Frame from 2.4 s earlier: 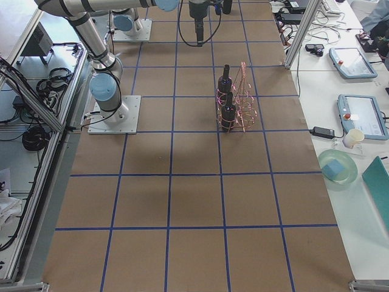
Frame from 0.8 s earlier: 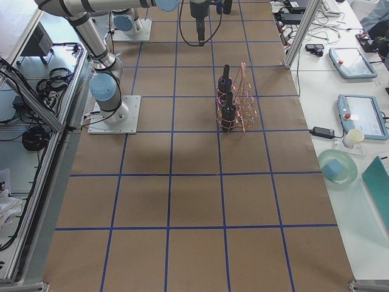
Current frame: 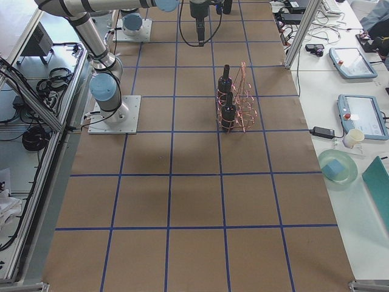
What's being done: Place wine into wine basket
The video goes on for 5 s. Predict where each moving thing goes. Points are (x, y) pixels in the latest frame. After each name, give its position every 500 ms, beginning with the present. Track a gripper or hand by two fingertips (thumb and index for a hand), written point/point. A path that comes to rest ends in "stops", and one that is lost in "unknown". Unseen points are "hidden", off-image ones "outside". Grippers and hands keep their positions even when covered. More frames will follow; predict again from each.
dark wine bottle: (227, 2) (227, 2) (227, 2) (227, 2) (227, 2) (227, 2) (227, 2) (227, 2) (226, 2) (222, 8) (218, 16)

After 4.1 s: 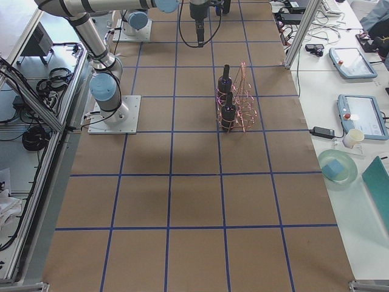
dark wine bottle: (226, 2) (222, 9) (217, 17) (211, 25) (201, 35) (197, 38) stops
robot's left gripper: outside outside outside (212, 10)/(212, 12) (204, 20)/(204, 22) (201, 23)/(200, 26) (202, 20)/(201, 25) (208, 7)/(208, 14) outside outside outside

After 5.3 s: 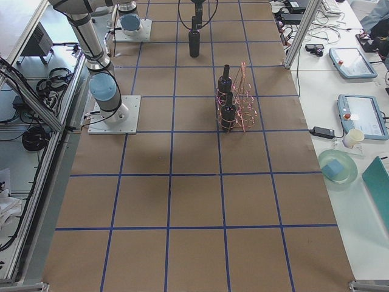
robot's right gripper: (199, 18)/(199, 29) (194, 10)/(191, 20) (192, 15)/(189, 25) (191, 23)/(189, 31) (193, 21)/(191, 31) (195, 25)/(194, 32) stops

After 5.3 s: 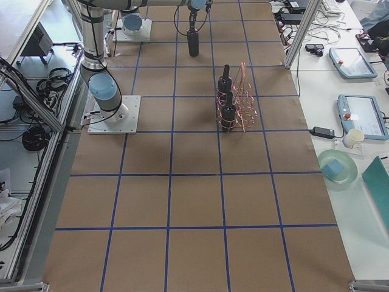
dark wine bottle: (193, 39) (194, 36) (195, 38) (195, 52) (196, 65) (209, 70) (221, 76) (225, 78) (230, 81) stops
robot's right gripper: (193, 26)/(192, 30) (194, 21)/(193, 25) (197, 22)/(196, 26) (199, 35)/(199, 40) (198, 49)/(198, 54) (209, 56)/(210, 61) (222, 60)/(223, 65) (230, 63)/(231, 68) (232, 65)/(234, 70) (232, 67)/(233, 72) (231, 68)/(232, 73)

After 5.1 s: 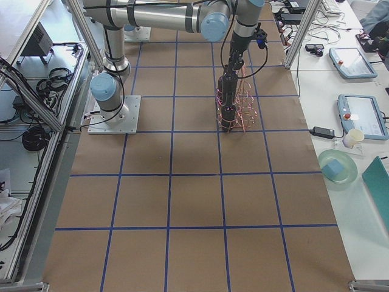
dark wine bottle: (230, 84) (229, 86) (229, 89) (229, 91) (229, 94) (229, 96) stops
person's hand: outside outside outside outside outside outside outside (354, 6)/(352, 10) (349, 8)/(347, 13) (346, 9)/(342, 15) (345, 9)/(342, 15)
robot's right gripper: (231, 68)/(232, 73) (231, 70)/(232, 75) (231, 74)/(232, 79) (231, 77)/(232, 82) (231, 80)/(232, 85) (231, 81)/(232, 86) (230, 82)/(232, 87) (231, 76)/(234, 88) (225, 52)/(228, 65) (209, 25)/(209, 37) (206, 27)/(207, 38)

